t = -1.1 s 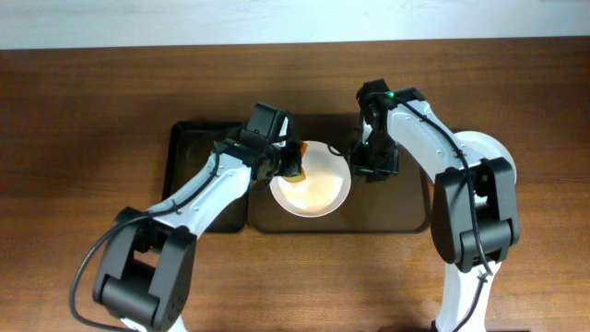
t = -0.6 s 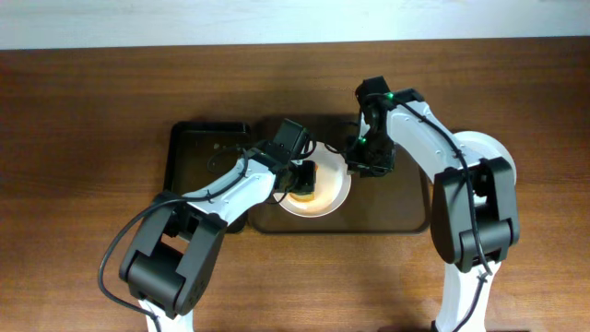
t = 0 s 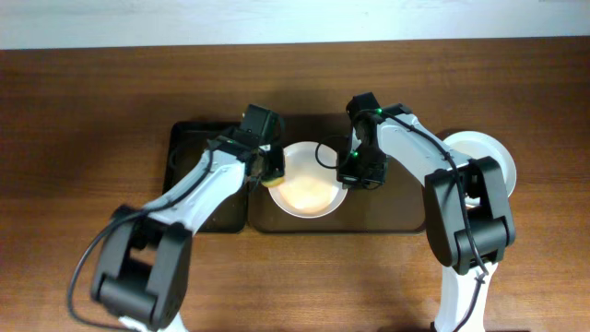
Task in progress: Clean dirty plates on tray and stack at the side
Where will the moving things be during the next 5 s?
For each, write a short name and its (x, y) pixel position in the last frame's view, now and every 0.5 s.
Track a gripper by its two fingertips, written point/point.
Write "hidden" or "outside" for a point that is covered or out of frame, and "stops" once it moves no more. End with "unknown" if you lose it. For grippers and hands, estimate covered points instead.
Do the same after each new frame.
white plate with orange stain: (308, 180) (343, 155) (376, 145) (413, 142) (473, 169) stops
yellow and green sponge: (273, 170) (219, 171) (216, 181) (217, 189) (217, 185) (216, 175) (219, 175) (221, 175) stops
robot's left gripper: (272, 168)/(272, 168) (215, 163)/(215, 163) (214, 185)/(214, 185) (214, 186)/(214, 186) (215, 173)/(215, 173) (214, 157)/(220, 157) (226, 169)/(231, 169) (221, 178)/(221, 178) (198, 163)/(238, 162) (156, 215)/(207, 212) (157, 217)/(207, 214)
robot's right gripper: (346, 188)/(346, 188) (384, 155)/(384, 155) (380, 126)/(380, 126) (479, 148)/(479, 148) (466, 167)/(484, 180) (390, 163)/(411, 166) (391, 164)/(412, 167) (391, 164)/(412, 167) (389, 163)/(429, 165) (397, 203)/(447, 198) (414, 196)/(466, 192)

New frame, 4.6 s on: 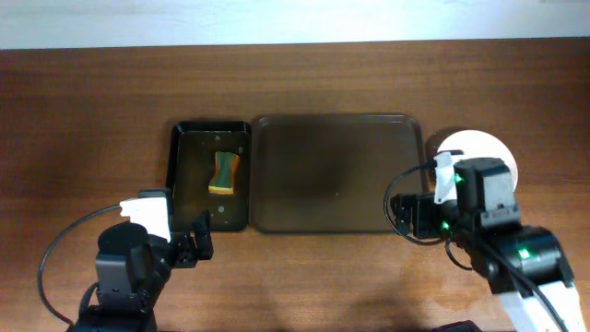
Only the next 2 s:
robot's right gripper: (393, 202)/(441, 198) (420, 204)/(471, 199) (405, 209)/(450, 204) stops

